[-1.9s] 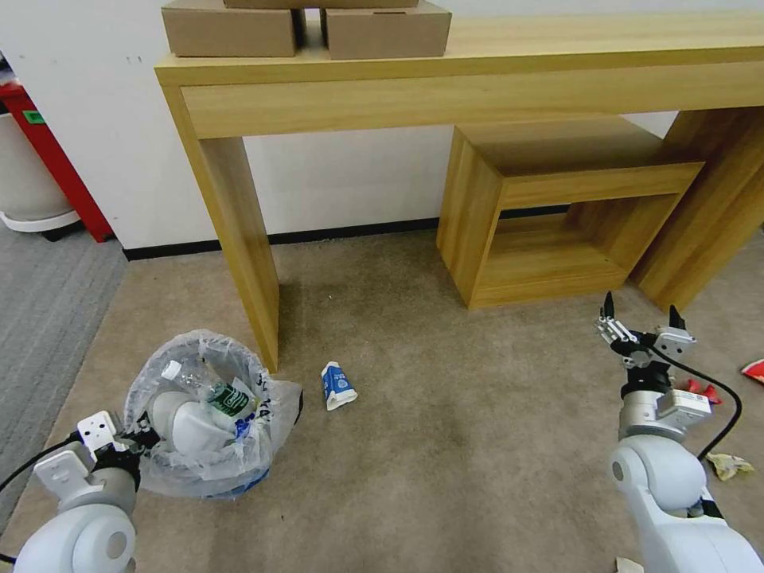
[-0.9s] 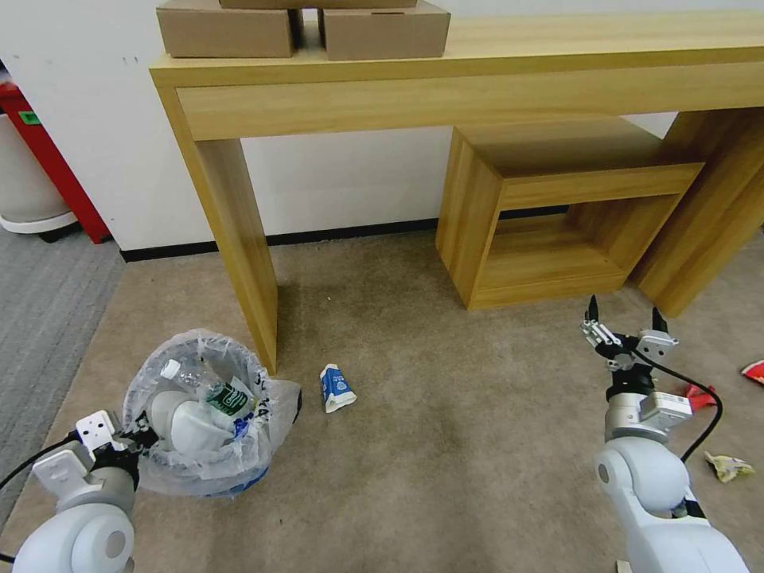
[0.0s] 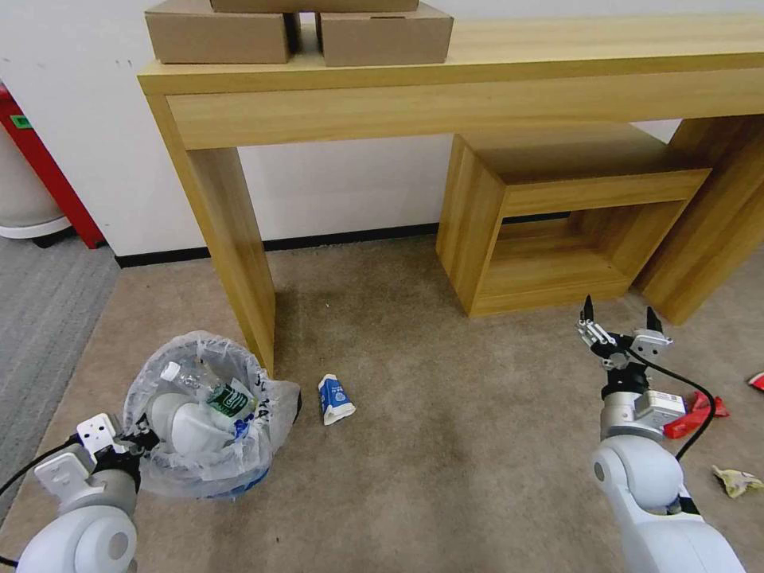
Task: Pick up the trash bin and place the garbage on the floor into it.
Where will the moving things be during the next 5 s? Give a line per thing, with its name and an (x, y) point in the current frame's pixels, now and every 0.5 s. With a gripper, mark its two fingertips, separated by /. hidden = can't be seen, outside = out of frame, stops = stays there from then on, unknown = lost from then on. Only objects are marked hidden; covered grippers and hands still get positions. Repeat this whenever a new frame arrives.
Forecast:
trash bin with plastic liner: (208, 417) (206, 417) (206, 416) (207, 417) (206, 417) (208, 412) (210, 408) (207, 406) (206, 404) stops
robot's left gripper: (143, 417)/(143, 417) (141, 417)/(142, 417) (139, 418)/(140, 418) (142, 418)/(142, 418) (139, 421)/(140, 420) (144, 411)/(145, 410) (147, 409)/(147, 408) (140, 407)/(141, 407) (144, 406)/(145, 405) (142, 401)/(143, 401) (140, 400)/(140, 399)
robot's right gripper: (652, 310)/(591, 298) (643, 310)/(582, 298) (627, 303)/(569, 292) (605, 293)/(551, 284) (542, 277)/(493, 275) (433, 316)/(391, 317) (371, 375)/(331, 384) (356, 399)/(319, 413) (344, 404)/(307, 418) (346, 405)/(319, 416) (329, 412)/(322, 415)

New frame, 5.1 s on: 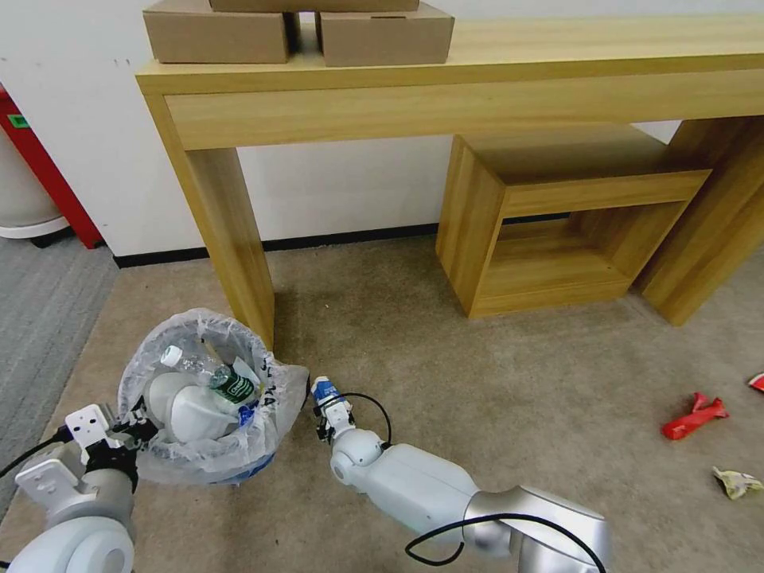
blue and white paper cup: (330, 400) (340, 390) (357, 352) (345, 288) (276, 325) (233, 352) (230, 364) (228, 376) (231, 387) (228, 394) (225, 397)
robot's right gripper: (327, 412)/(323, 414) (340, 403)/(340, 403) (355, 364)/(355, 364) (336, 292)/(336, 292) (251, 348)/(251, 348) (223, 381)/(223, 382) (218, 387)/(218, 387) (228, 378)/(214, 388) (245, 349)/(202, 378) (291, 293)/(239, 314) (381, 233)/(333, 238)

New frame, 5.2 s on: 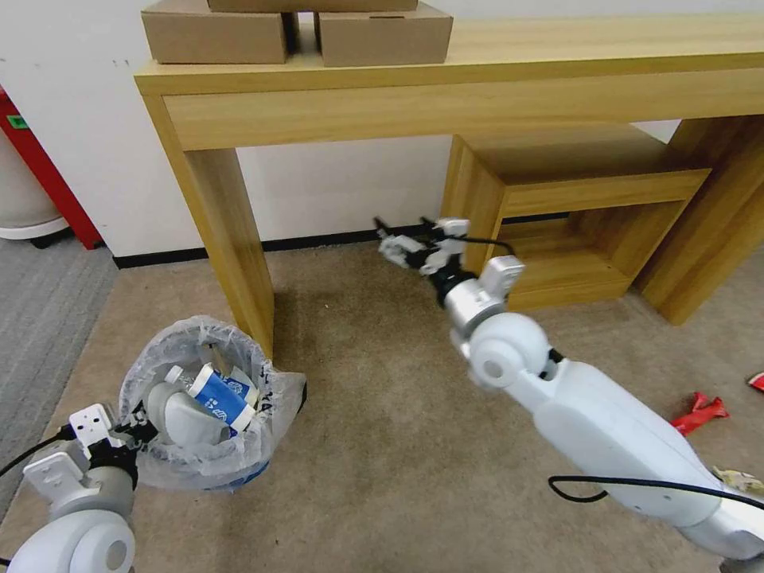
crumpled yellow wrapper: (738, 482) (738, 482) (733, 479) hidden hidden (537, 359) (479, 340) (479, 340) (480, 343) (482, 352) (485, 367)
crumpled white tissue: hidden hidden hidden hidden (564, 532) (510, 493) (468, 472) (468, 472) (469, 476) (472, 494) (477, 521)
robot's right gripper: (423, 218)/(377, 217) (523, 204)/(476, 194) (630, 244)/(571, 232) (638, 273)/(579, 260) (625, 278)/(568, 265) (611, 278)/(555, 266) (601, 284)/(546, 273) (589, 289)/(535, 278) (588, 296)/(538, 287) stops

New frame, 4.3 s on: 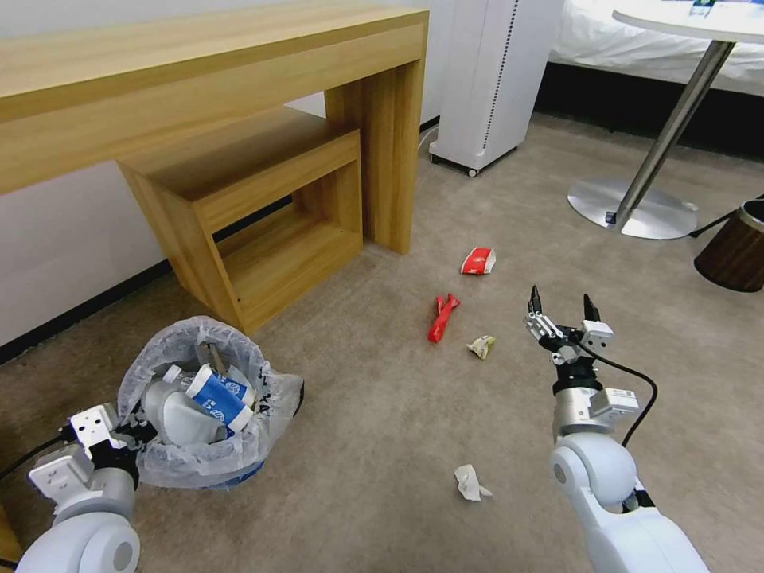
crumpled yellow wrapper: (481, 346) (484, 361) (487, 376) stops
crumpled white tissue: (470, 483) (475, 510) (479, 537) (481, 548) stops
robot's right gripper: (588, 297)/(537, 288) (588, 296)/(534, 287) (586, 297)/(532, 288) (580, 297)/(526, 288) (584, 299)/(531, 289) (590, 303)/(537, 291) (589, 303)/(537, 292) (588, 331)/(543, 310) (551, 378)/(518, 350) (524, 389)/(494, 363) (512, 389)/(483, 365)

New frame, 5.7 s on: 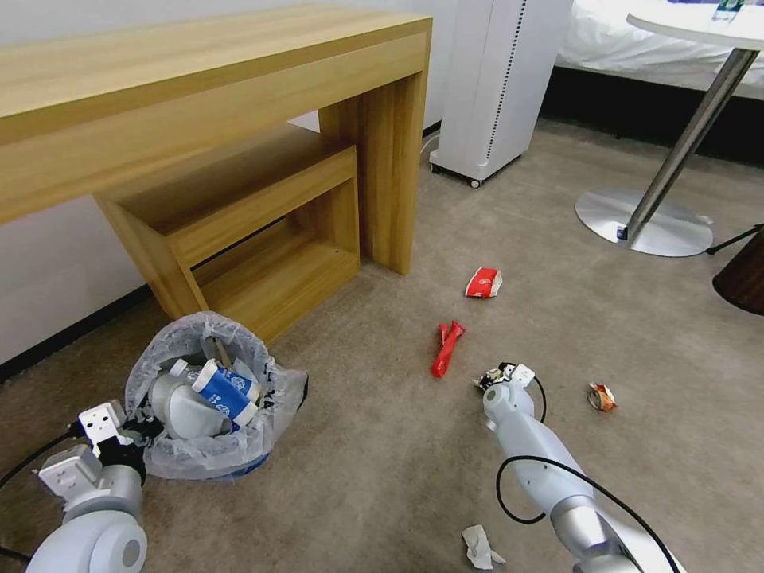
blue and white paper cup: (226, 393) (229, 392) (229, 393) (229, 395) (229, 391) (229, 387) (230, 383) (232, 381) (235, 379) (232, 385) (227, 392)
crumpled yellow wrapper: (488, 382) (491, 379) (479, 349) (428, 314) (349, 336) (270, 358) (226, 383) (234, 398) (235, 400) (231, 408) (226, 414)
robot's right gripper: (502, 389)/(487, 377) (497, 388)/(495, 387) (485, 361)/(485, 361) (433, 291)/(432, 291) (324, 319)/(324, 319) (261, 352)/(261, 352) (227, 396)/(227, 396) (244, 392)/(232, 399) (245, 365)/(205, 391) (339, 311)/(289, 327) (436, 371)/(387, 369)

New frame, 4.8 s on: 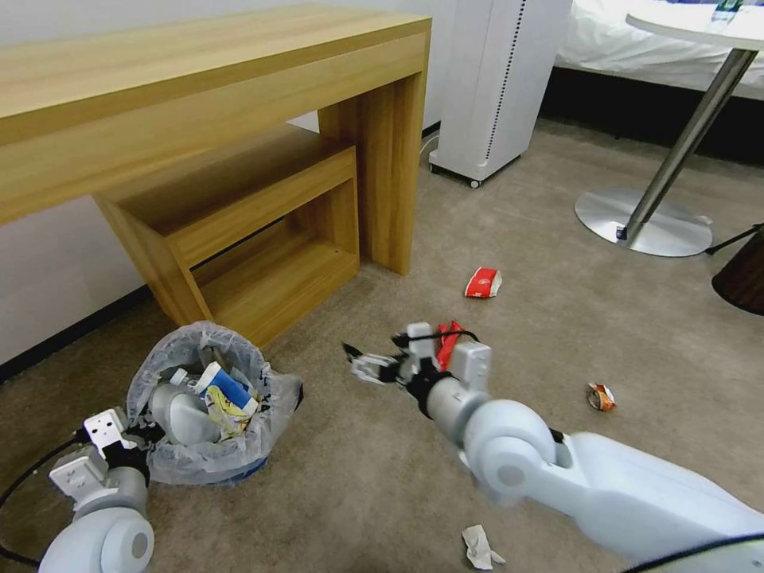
crumpled white tissue: (481, 548) (481, 548) (481, 548) (481, 548) (481, 548) (481, 548) (481, 548) (488, 538) (495, 529) (462, 416) (409, 288)
robot's left gripper: (144, 405)/(145, 405) (143, 411)/(144, 411) (143, 412)/(144, 412) (145, 413)/(145, 412) (144, 414)/(144, 413) (145, 412)/(146, 411) (145, 409)/(146, 409) (145, 409)/(145, 409) (146, 409)/(146, 409) (144, 408)/(145, 408) (161, 397)/(162, 397)
robot's right gripper: (396, 342)/(348, 347) (466, 448)/(416, 441) (495, 514)/(442, 516) (508, 526)/(455, 519) (510, 547)/(459, 537) (505, 544)/(457, 536) (500, 550)/(467, 545) (492, 548)/(478, 546) (491, 544)/(491, 544) (469, 388)/(468, 388) (393, 290)/(393, 290)

